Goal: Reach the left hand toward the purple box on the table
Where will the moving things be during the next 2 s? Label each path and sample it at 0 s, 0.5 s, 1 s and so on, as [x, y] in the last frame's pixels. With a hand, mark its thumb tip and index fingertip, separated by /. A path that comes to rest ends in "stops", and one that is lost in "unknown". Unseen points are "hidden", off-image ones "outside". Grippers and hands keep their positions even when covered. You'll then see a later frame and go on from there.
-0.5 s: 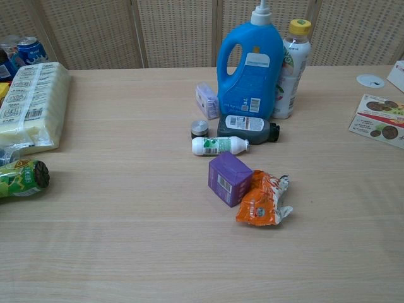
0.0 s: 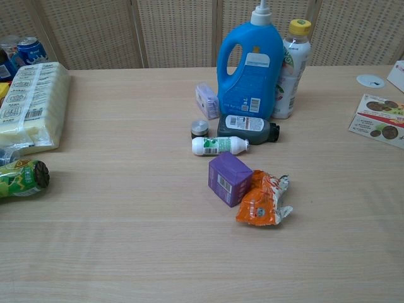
five-fingered robot hand: outside [0, 145]/[23, 78] [94, 159]/[140, 96] [166, 178]/[212, 124] [205, 191]/[247, 145]

